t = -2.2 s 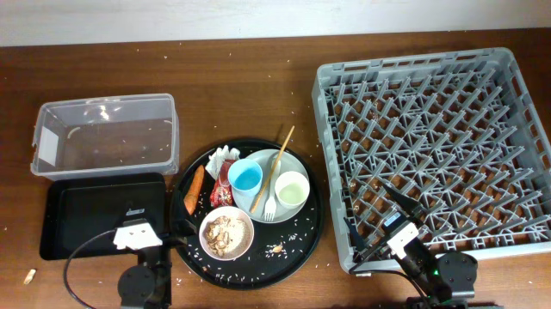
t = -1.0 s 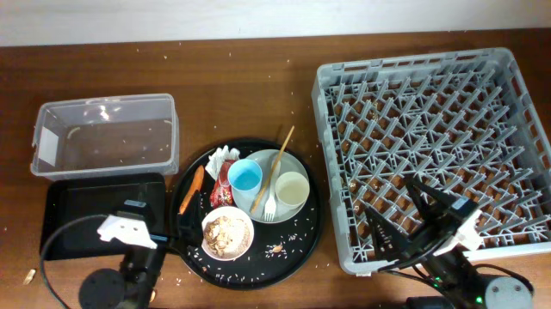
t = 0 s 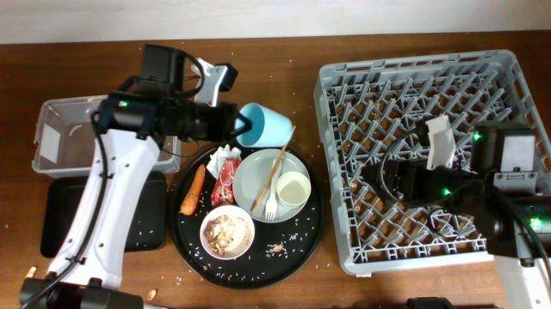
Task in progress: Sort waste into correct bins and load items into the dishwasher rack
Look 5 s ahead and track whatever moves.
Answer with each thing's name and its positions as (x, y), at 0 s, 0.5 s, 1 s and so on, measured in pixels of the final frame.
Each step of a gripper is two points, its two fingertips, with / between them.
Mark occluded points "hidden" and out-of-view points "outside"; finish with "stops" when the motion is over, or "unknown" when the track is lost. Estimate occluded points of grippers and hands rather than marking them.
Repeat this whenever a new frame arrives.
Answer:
blue cup: (264, 126) (331, 150) (399, 175) (466, 199) (461, 201) stops
white cup: (292, 189) (292, 189) (292, 189) (292, 189) (292, 189) (290, 141) (372, 153) (475, 183) (512, 197) (509, 200) hidden
robot's left gripper: (248, 127)/(248, 127) (301, 146)/(301, 146) (275, 124)/(282, 132) (271, 124)/(281, 131) (259, 163)/(288, 175) (262, 139)/(262, 139) (294, 132)/(294, 132) (292, 123)/(292, 134) (287, 126)/(295, 134) (231, 156)/(258, 159) (224, 152)/(245, 155)
robot's right gripper: (363, 173)/(397, 170) (313, 177)/(316, 148) (413, 149)/(426, 155) (467, 187)/(489, 205) (449, 160)/(486, 181) (406, 175)/(442, 181) (305, 155)/(312, 132) (476, 160)/(495, 176) (514, 178)/(535, 201) (420, 152)/(463, 161) (329, 154)/(366, 153)

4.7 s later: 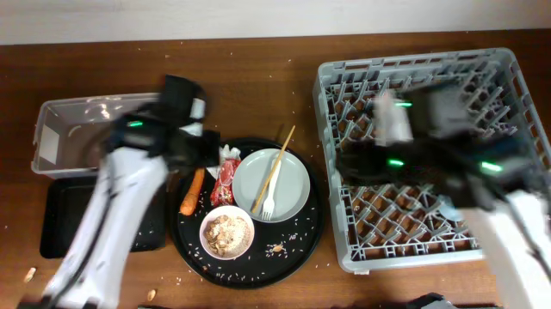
wooden chopstick: (272, 169) (260, 169) (249, 168) (248, 171) (327, 159) (347, 161) (348, 167) stops
white plastic fork: (272, 190) (272, 190) (272, 190) (272, 190) (280, 186) (304, 176) (332, 165) (343, 160) hidden (343, 160) (343, 160)
grey plate: (271, 185) (271, 185) (271, 185) (271, 185) (271, 185) (272, 186) (272, 187) (272, 188) (269, 177) (396, 96) (420, 103)
robot's left gripper: (192, 162)/(223, 159) (182, 161)/(211, 159) (136, 184)/(188, 176) stops
robot's right gripper: (340, 167)/(372, 164) (286, 149)/(321, 147) (263, 158)/(278, 158) (246, 183)/(254, 180) (332, 121)/(332, 121) (268, 184)/(287, 175) (324, 137)/(324, 136) (295, 188)/(309, 189) (307, 211)/(308, 211) (445, 87)/(445, 87) (470, 88)/(470, 88)

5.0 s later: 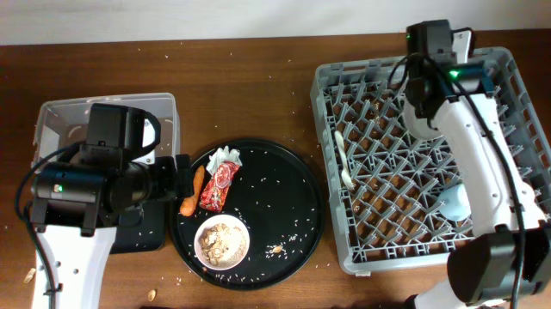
red wrapper: (219, 185) (219, 185) (219, 185) (224, 185) (229, 185) (232, 187) (164, 145) (120, 145) (113, 148) hidden (111, 148)
crumpled white napkin: (221, 161) (221, 161) (221, 161) (221, 163) (220, 164) hidden (219, 163) (218, 165) (161, 133) (144, 146) (141, 146)
robot's left gripper: (136, 184)/(189, 176) (136, 184)/(189, 176) (136, 184)/(189, 176) (192, 172)/(229, 172) (222, 167)/(222, 168) (232, 179)/(251, 182) (210, 144)/(210, 144) (191, 141)/(217, 141) (200, 127)/(200, 127) (188, 157)/(211, 158) (188, 209)/(199, 209)
robot's right gripper: (470, 88)/(470, 88) (451, 80)/(459, 77) (259, 166)/(282, 160) (372, 125)/(426, 123) (360, 110)/(416, 100) (396, 156)/(457, 139) (396, 156)/(457, 139) (396, 157)/(457, 140) (395, 163)/(456, 146) stops

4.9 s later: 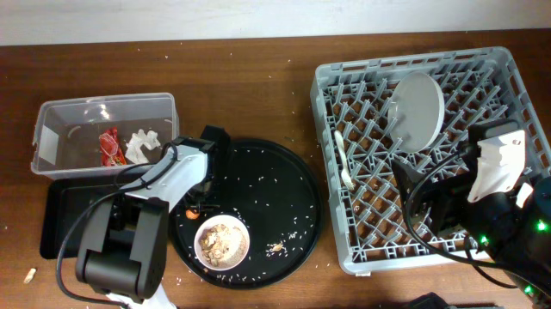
carrot: (195, 196) (165, 206) (140, 215) stops
pale pink bowl: (221, 242) (221, 242) (222, 243) (218, 229) (157, 208) (108, 195) (171, 177) (287, 153) (378, 135) (365, 145) (352, 156)
rice and food scraps: (221, 244) (221, 244) (221, 244) (218, 232) (157, 218) (114, 221) (112, 227) stops
robot's left gripper: (186, 209)/(200, 209) (146, 217)/(157, 212) (224, 209)/(242, 213) (251, 258)/(253, 259) (171, 180)/(171, 180) (105, 186)/(105, 186) (111, 186)/(111, 186) (277, 135)/(277, 135) (389, 138)/(389, 138) (332, 124)/(345, 112) (126, 161)/(173, 143)
robot's right gripper: (395, 164)/(455, 147) (395, 164)/(455, 147) (394, 164)/(454, 147) (394, 164)/(454, 147) (394, 164)/(454, 147) (394, 164)/(454, 146) (394, 163)/(454, 145) (394, 156)/(454, 142) (394, 162)/(453, 149) (394, 162)/(453, 149) (396, 139)/(457, 124)

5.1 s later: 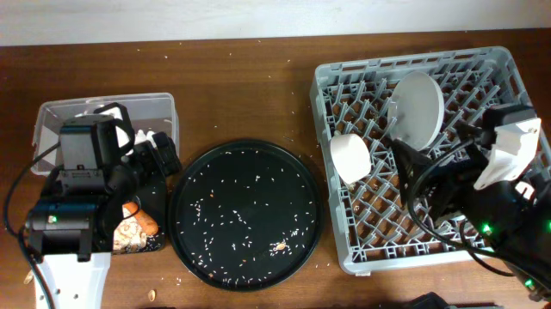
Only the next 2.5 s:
robot's left gripper: (125, 162)/(172, 144) (125, 163)/(172, 145) (124, 164)/(171, 145) (136, 191)/(184, 187) (144, 198)/(189, 193) (144, 198)/(189, 193)
robot's right gripper: (396, 142)/(456, 128) (379, 203)/(426, 187) (370, 197)/(414, 181) stops

